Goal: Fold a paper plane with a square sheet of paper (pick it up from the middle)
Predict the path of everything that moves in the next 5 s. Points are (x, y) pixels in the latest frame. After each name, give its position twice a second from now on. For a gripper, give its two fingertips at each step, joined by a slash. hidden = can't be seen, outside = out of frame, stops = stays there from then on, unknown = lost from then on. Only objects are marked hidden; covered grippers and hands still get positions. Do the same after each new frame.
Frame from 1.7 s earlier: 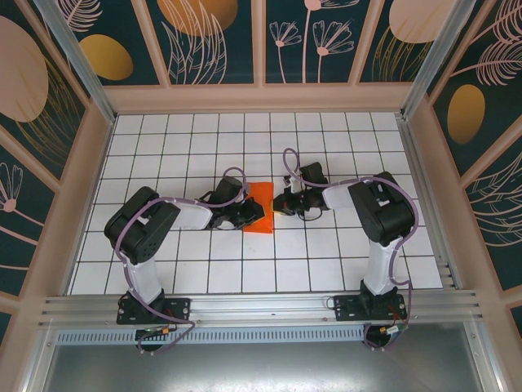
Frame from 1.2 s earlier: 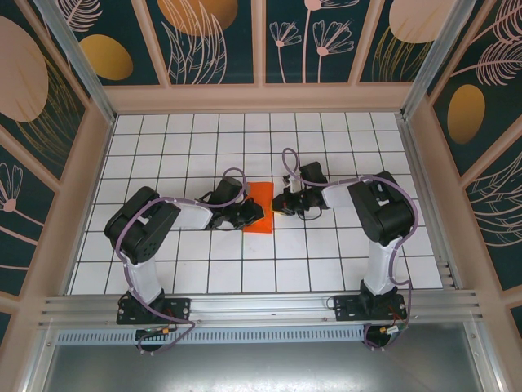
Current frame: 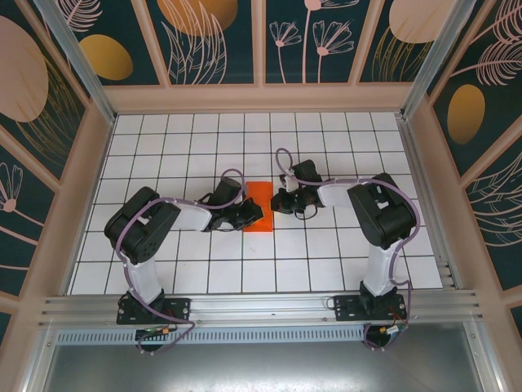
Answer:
robot's left gripper: (262, 217)/(263, 216) (262, 207)/(264, 206) (259, 211)/(261, 210) (251, 207)/(252, 206) (236, 195)/(238, 194) (254, 208)/(255, 208) stops
robot's right gripper: (271, 208)/(271, 208) (271, 208)/(271, 208) (271, 208)/(271, 208) (271, 208)/(272, 208) (271, 208)/(271, 208) (271, 207)/(271, 207) (271, 206)/(271, 206) (264, 209)/(264, 209) (265, 221)/(265, 221) stops

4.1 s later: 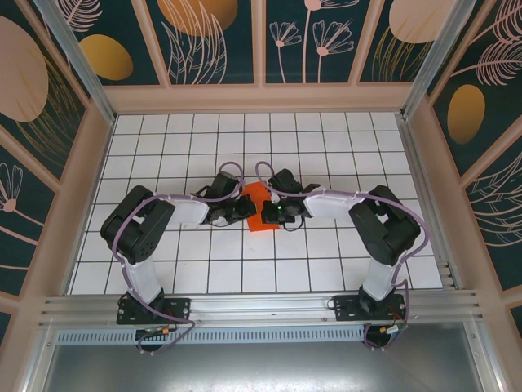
robot's left gripper: (255, 212)/(255, 212) (255, 212)/(255, 212) (254, 212)/(254, 212) (254, 212)/(254, 212) (254, 212)/(254, 212) (254, 211)/(255, 211) (263, 209)/(265, 208) (264, 216)/(267, 215) (242, 205)/(247, 203) (214, 186)/(233, 177) (213, 198)/(235, 188)
robot's right gripper: (264, 220)/(265, 220) (262, 219)/(263, 219) (266, 222)/(266, 222) (276, 227)/(276, 227) (281, 226)/(281, 226) (273, 224)/(274, 224) (274, 225)/(274, 225) (274, 226)/(275, 226) (274, 226)/(274, 226) (265, 218)/(269, 220) (267, 206)/(276, 209)

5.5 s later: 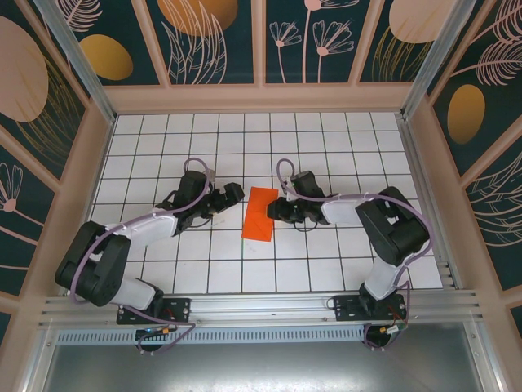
orange folded paper: (260, 214) (261, 215) (263, 215) (266, 214) (268, 213) (268, 213) (263, 209) (236, 195) (210, 182) (192, 173) (207, 188)
robot's left gripper: (223, 204)/(242, 193) (236, 212)/(249, 202) (249, 217)/(257, 210) (255, 215)/(262, 211) (254, 215)/(261, 211) (258, 212)/(264, 208) (264, 210)/(267, 209) (265, 209)/(266, 209) (239, 173)/(240, 173) (200, 175)/(200, 175) (214, 196)/(214, 197)
robot's right gripper: (267, 213)/(273, 215) (270, 216)/(271, 217) (274, 216)/(274, 216) (275, 217)/(275, 217) (279, 214)/(279, 214) (279, 214)/(279, 214) (281, 208)/(287, 211) (297, 193)/(311, 199) (312, 181)/(330, 191) (316, 183)/(337, 195) (320, 182)/(341, 195)

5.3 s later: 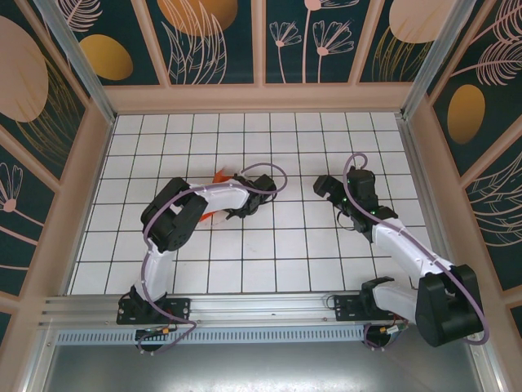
orange folded paper: (217, 196) (219, 196) (221, 197) (221, 198) (229, 205) (251, 215) stops
robot's left gripper: (222, 201)/(225, 203) (242, 179)/(267, 182) (190, 179)/(217, 170) (162, 200)/(188, 185) (169, 210)/(194, 196) (191, 204)/(213, 192) (229, 205)/(244, 199) (240, 207)/(252, 201) (242, 210)/(253, 204) stops
robot's right gripper: (320, 183)/(341, 195) (316, 186)/(335, 198) (256, 189)/(266, 192) (212, 194)/(219, 195) (216, 203)/(223, 204) (242, 215)/(254, 214) (270, 208)/(287, 214) (267, 225)/(278, 230) (265, 228)/(272, 233) (263, 229)/(269, 233) (263, 231)/(266, 233)

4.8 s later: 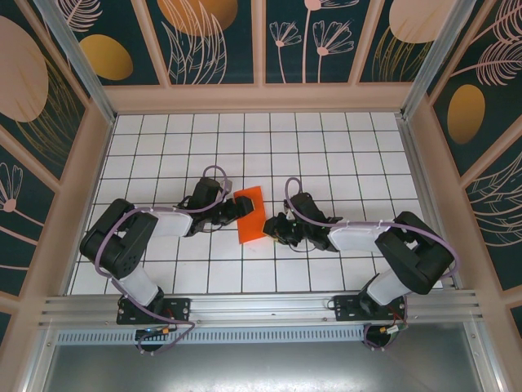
robot's left gripper: (241, 214)/(253, 208) (241, 214)/(252, 209) (245, 209)/(253, 206) (245, 211)/(251, 209) (243, 200)/(248, 198) (240, 205)/(243, 204) (242, 204)/(245, 203) stops
robot's right gripper: (263, 230)/(267, 233) (266, 233)/(267, 233) (271, 236)/(271, 236) (263, 227)/(263, 227) (253, 222)/(253, 222) stops

